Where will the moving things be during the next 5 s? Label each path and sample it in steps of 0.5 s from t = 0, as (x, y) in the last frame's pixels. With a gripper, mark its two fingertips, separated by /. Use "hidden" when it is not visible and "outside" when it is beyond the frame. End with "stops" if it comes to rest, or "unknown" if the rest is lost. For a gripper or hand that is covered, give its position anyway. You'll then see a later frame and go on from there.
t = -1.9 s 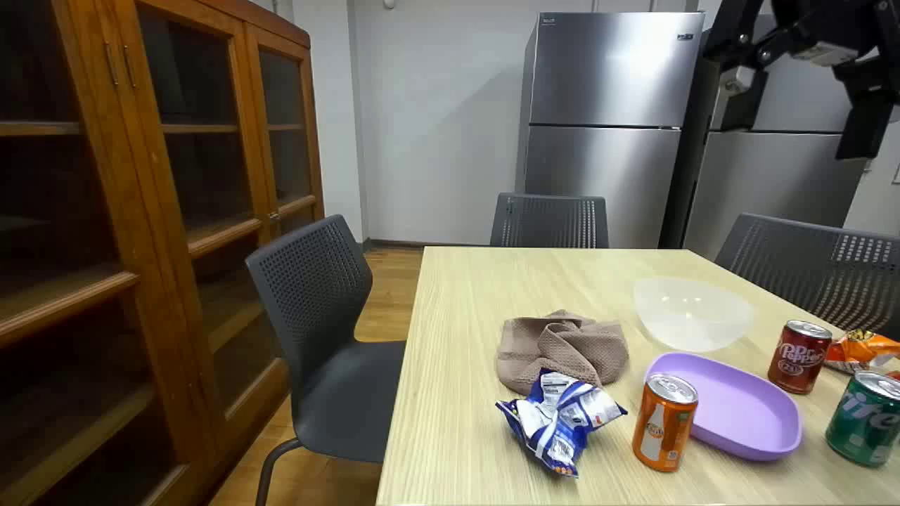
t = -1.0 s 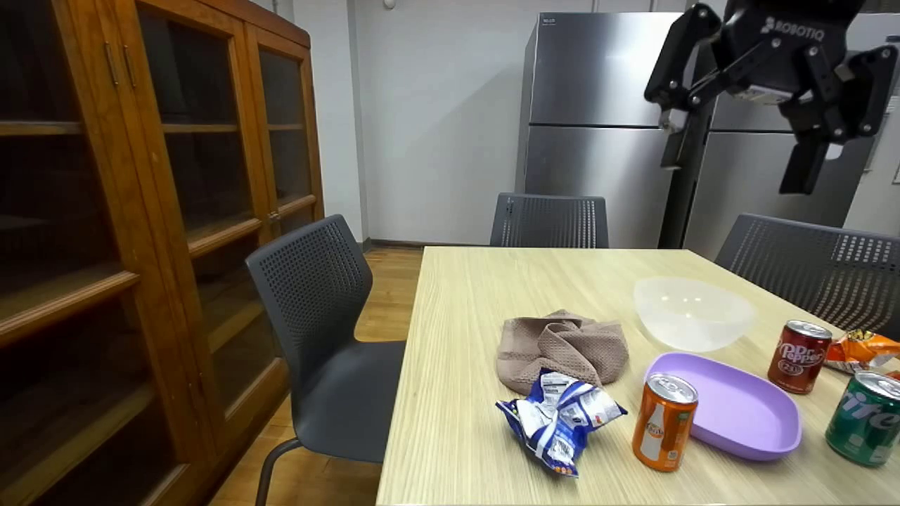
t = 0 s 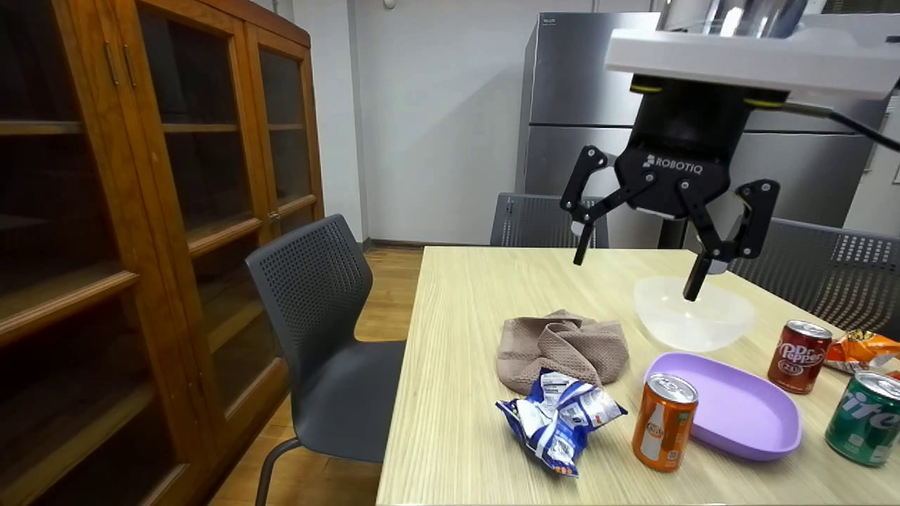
crumpled blue and white snack bag: (560, 420) (560, 420) (560, 420) (560, 420) (560, 420) (560, 420) (560, 420) (560, 421) (559, 424) (552, 420) (540, 385)
gripper: (683, 294)/(582, 264) (669, 340)/(575, 310) (669, 356)/(575, 326) (663, 357)/(573, 326) (640, 386)/(559, 349) (627, 414)/(553, 372) (607, 425)/(539, 384) (595, 432)/(533, 392) (567, 426)/(539, 407) (548, 415)/(548, 415) (533, 382)/(532, 381)

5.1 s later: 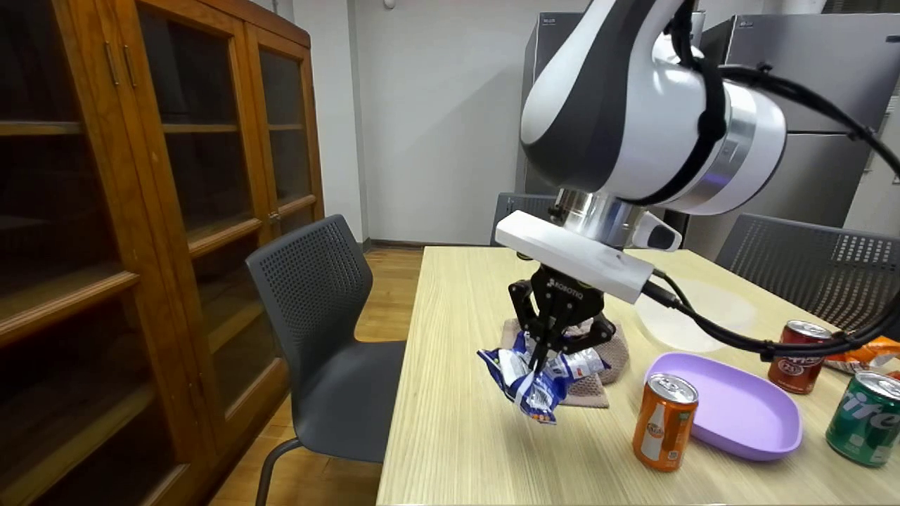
crumpled blue and white snack bag: (537, 374) (573, 325) (631, 284) (690, 257) (728, 244) (721, 248) (709, 261) (692, 283) (689, 305) (692, 314) (695, 318)
gripper: (536, 368)/(535, 368) (567, 319)/(567, 318) (629, 277)/(628, 276) (703, 253)/(702, 252) (733, 241)/(732, 240) (725, 244)/(725, 244) (709, 258)/(708, 258) (692, 280)/(691, 280) (690, 301)/(689, 300) (690, 313)/(690, 312) (701, 313)/(683, 307)

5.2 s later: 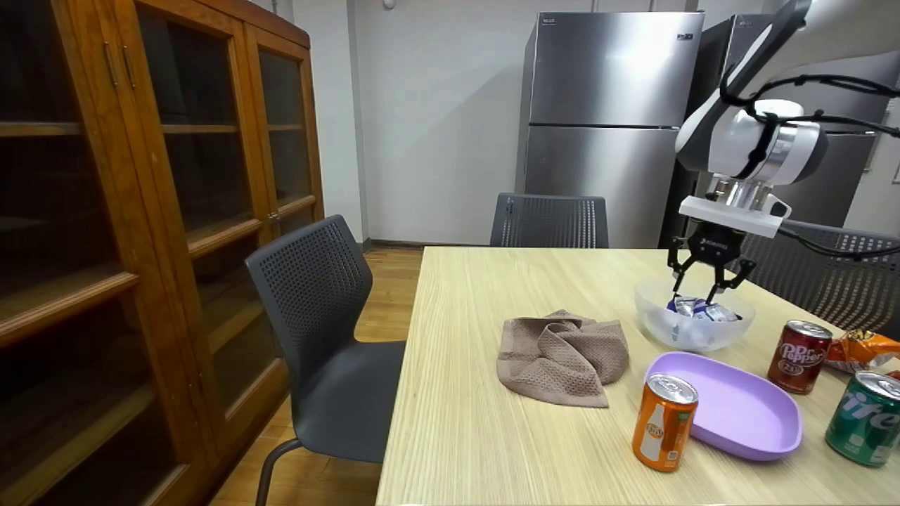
green Sprite can: (868, 419) (868, 419) (868, 419) (868, 419) (868, 419) (868, 419) (868, 419) (868, 419) (868, 419) (874, 421) (854, 397)
gripper: (707, 304)/(678, 293) (743, 275)/(689, 256) (820, 276)/(751, 255) outside/(821, 276) outside/(848, 298) outside/(848, 300) outside/(834, 328) outside/(822, 365) outside/(839, 387) outside/(851, 402) outside/(844, 390)

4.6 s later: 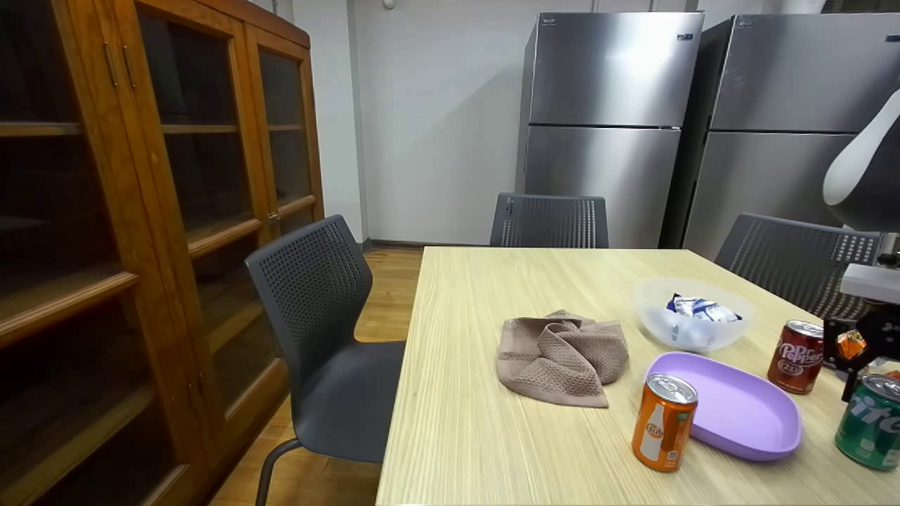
green Sprite can: (876, 422) (849, 391) (818, 360) (764, 351) (716, 344) (705, 353) (696, 360) stops
gripper: outside/(851, 402) outside/(840, 383) (856, 364)/(795, 346) (781, 345)/(728, 331) (741, 344)/(695, 333) (725, 353)/(681, 342) (737, 341)/(673, 325) (776, 303)/(707, 286) (791, 300)/(720, 282) (809, 313)/(736, 295) (844, 337)/(768, 316)

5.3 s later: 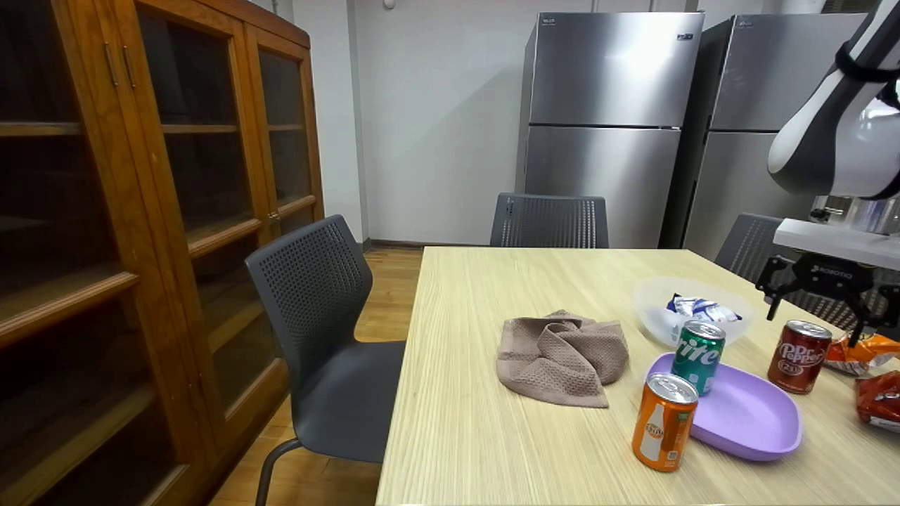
dark red Dr Pepper can: (799, 357) (800, 355) (801, 353) (801, 351) (798, 346) (795, 350) (789, 358) (781, 367) (773, 377) (770, 381) (768, 385)
gripper: (849, 344)/(774, 321) (849, 351)/(776, 327) (835, 356)/(787, 339) (831, 348)/(783, 332) (828, 343)/(778, 325) (829, 349)/(776, 329) (814, 354)/(762, 334) (803, 362)/(752, 342) (806, 376)/(753, 355) (805, 377)/(752, 356) (816, 362)/(739, 332)

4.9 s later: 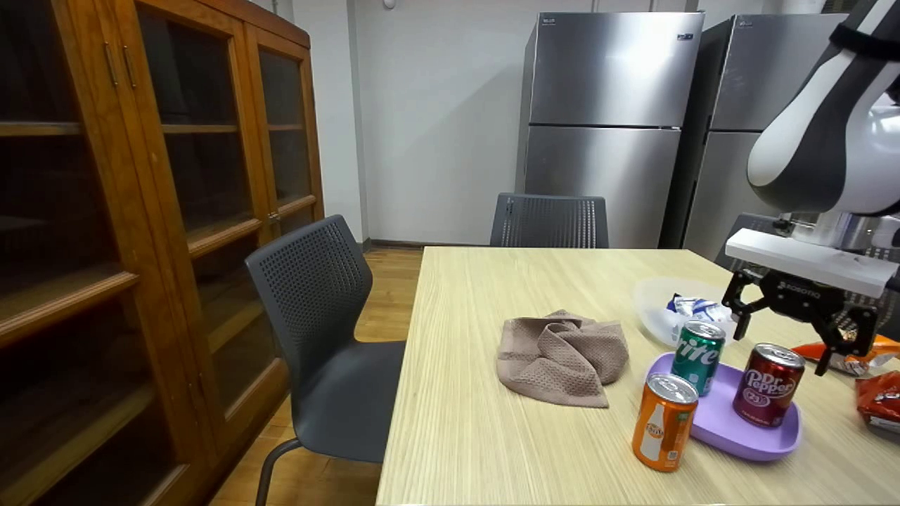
gripper: (817, 371)/(741, 341) (810, 333)/(735, 303) (782, 318)/(706, 291) (749, 325)/(670, 302) (728, 335)/(647, 317) (724, 341)/(643, 327) (723, 341)/(643, 330) (725, 375)/(647, 370) (723, 399)/(646, 396) (704, 397)/(632, 395) (685, 400)/(639, 399)

